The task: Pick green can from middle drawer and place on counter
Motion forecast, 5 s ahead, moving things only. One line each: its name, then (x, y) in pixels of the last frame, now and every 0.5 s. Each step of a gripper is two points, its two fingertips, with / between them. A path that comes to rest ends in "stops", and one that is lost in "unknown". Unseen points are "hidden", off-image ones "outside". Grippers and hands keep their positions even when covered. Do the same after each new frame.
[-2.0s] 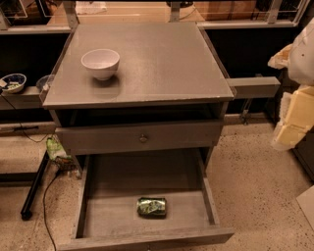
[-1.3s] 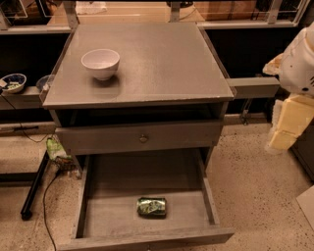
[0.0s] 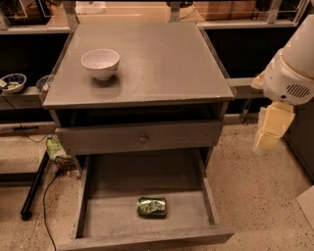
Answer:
robot gripper: (261, 150)/(253, 85) (259, 171)/(246, 96) (251, 194)/(233, 112) (237, 202)/(221, 121) (213, 188)/(207, 117) (207, 193)/(201, 124) (201, 198)/(196, 130) (196, 200)/(192, 134) (187, 203)/(183, 142) (180, 206)/(175, 148) (175, 209)/(171, 153)

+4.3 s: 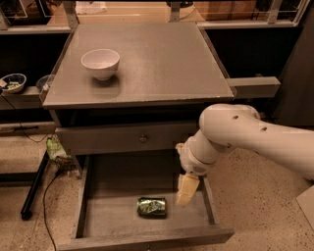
robot gripper: (181, 204)/(177, 147) (177, 208)/(173, 151) (172, 211)/(169, 156) (168, 213)/(166, 158) (166, 208)/(169, 156) (166, 206)/(170, 156) (165, 206)/(169, 159) (163, 207)/(167, 162) (162, 213)/(167, 168) (161, 216)/(166, 173) (158, 219)/(163, 177)

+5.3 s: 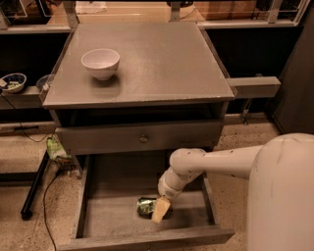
green can: (152, 207) (152, 207) (152, 207) (152, 207) (152, 207) (151, 206) (151, 207) (151, 208) (152, 205) (152, 202) (155, 195)
robot gripper: (156, 221)/(160, 180) (153, 222)/(157, 183) (151, 222)/(155, 185) (150, 220)/(154, 189) (150, 218)/(153, 193) (150, 216)/(153, 197) (149, 217)/(152, 200) (149, 218)/(152, 201) (150, 215)/(153, 198) (150, 212)/(153, 194) (153, 206)/(156, 187)

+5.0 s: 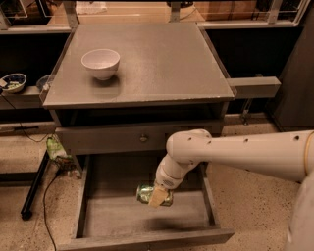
green can: (155, 195) (172, 183) (181, 174) (187, 165) (194, 150) (196, 142) (201, 127) (203, 102) (200, 88) (196, 84) (188, 76)
robot gripper: (153, 206)/(156, 187) (169, 194)/(173, 174) (177, 186)/(181, 165) (182, 177)/(187, 156) (189, 163)/(194, 140) (191, 155)/(196, 132) (194, 140)/(199, 116) (195, 114)/(200, 91) (192, 100)/(197, 77) (188, 96)/(193, 73) (182, 87)/(187, 65)

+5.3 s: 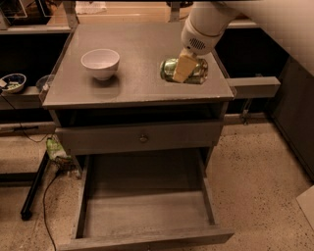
green can: (184, 71) (182, 68) (176, 64) (172, 63) (170, 67) (168, 70) (166, 73) (167, 76) stops
robot gripper: (178, 81)/(183, 60) (176, 78)/(181, 58) (171, 74)/(176, 55) (168, 72)/(172, 54) (166, 75)/(170, 58) (164, 78)/(168, 62) (162, 80)/(166, 65) (163, 82)/(167, 67) (164, 85)/(168, 70) stops

